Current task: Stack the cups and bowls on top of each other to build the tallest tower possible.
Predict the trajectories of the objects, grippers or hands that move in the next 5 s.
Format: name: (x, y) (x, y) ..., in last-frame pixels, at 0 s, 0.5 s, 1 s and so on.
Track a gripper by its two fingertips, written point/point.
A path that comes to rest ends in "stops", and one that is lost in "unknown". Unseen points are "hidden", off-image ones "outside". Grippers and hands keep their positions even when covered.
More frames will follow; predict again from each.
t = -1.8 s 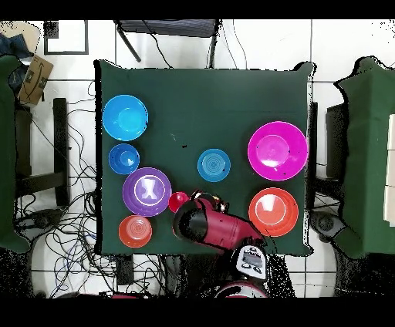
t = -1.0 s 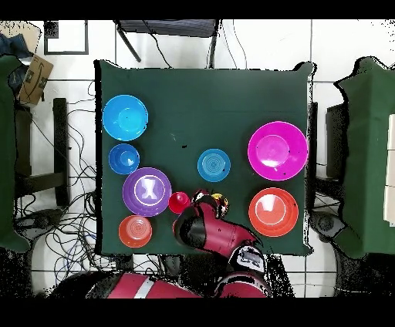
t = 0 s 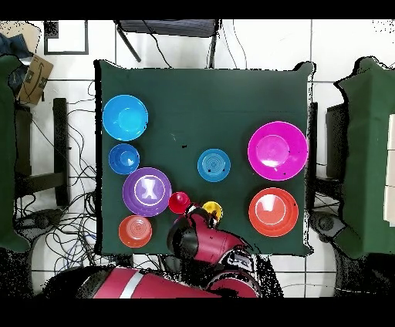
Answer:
yellow cup: (212, 212) (216, 215) (214, 217) (205, 223) hidden (223, 175) hidden hidden hidden hidden hidden
gripper: (203, 204)/(213, 210) (206, 207)/(209, 209) (207, 208)/(207, 208) (198, 215)/(198, 215) (194, 207)/(194, 207) (203, 171)/(203, 171) (213, 146)/(213, 146) (208, 148)/(208, 148) (205, 151)/(205, 151) stops

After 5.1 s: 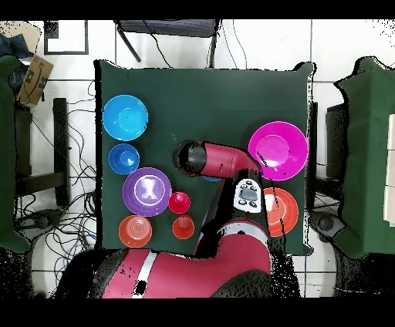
gripper: (206, 153)/(206, 153) (206, 154)/(206, 154) (205, 156)/(205, 156) (206, 158)/(206, 158) (206, 156)/(206, 156) (206, 156)/(206, 156) (201, 154)/(211, 159) (201, 153)/(211, 158) (200, 148)/(211, 154) (194, 147)/(206, 153) (168, 160)/(180, 165)

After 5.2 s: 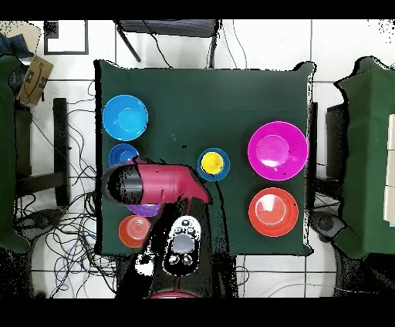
gripper: (153, 161)/(165, 165) (134, 152)/(146, 156) (133, 145)/(145, 149) (135, 143)/(146, 146) (127, 142)/(138, 145) (126, 145)/(137, 148) (129, 152)/(140, 155) (135, 160)/(145, 164) (135, 164)/(145, 167) (130, 160)/(140, 164) (127, 159)/(138, 162)

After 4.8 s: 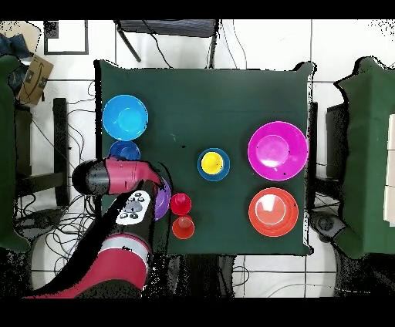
small dark blue bowl: (125, 156) (125, 156) (124, 165) (122, 168) (122, 168) (122, 168) (121, 168) (121, 166) (125, 156) stops
gripper: (127, 158)/(138, 162) (129, 162)/(139, 165) (130, 167)/(140, 170) (130, 167)/(141, 170) (131, 165)/(141, 168) (128, 162)/(139, 166) (127, 161)/(138, 164) (126, 156)/(137, 159) (127, 149)/(138, 153) (137, 151)/(148, 155) (143, 156)/(154, 160)

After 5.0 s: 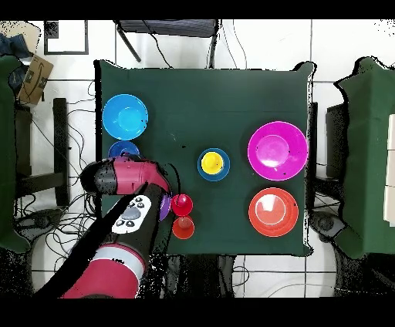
small dark blue bowl: (124, 156) (124, 156) (124, 156) (125, 156) (127, 156) (137, 162) (137, 162) (132, 159) (128, 155) stops
gripper: (143, 155)/(153, 159) (143, 155)/(154, 159) (140, 152)/(151, 156) (137, 148)/(148, 153) (140, 155)/(150, 159) (144, 163)/(154, 167) (142, 161)/(152, 166) (130, 155)/(141, 159) (125, 149)/(136, 153) stops

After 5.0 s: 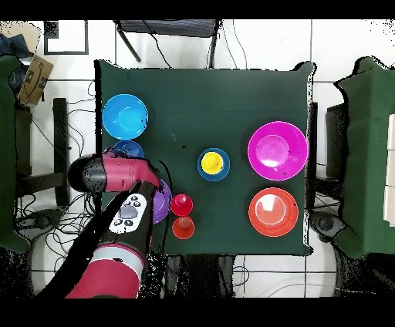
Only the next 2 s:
gripper: (126, 151)/(137, 155) (131, 150)/(142, 154) (131, 149)/(142, 154) (135, 148)/(146, 152) (138, 146)/(149, 151)

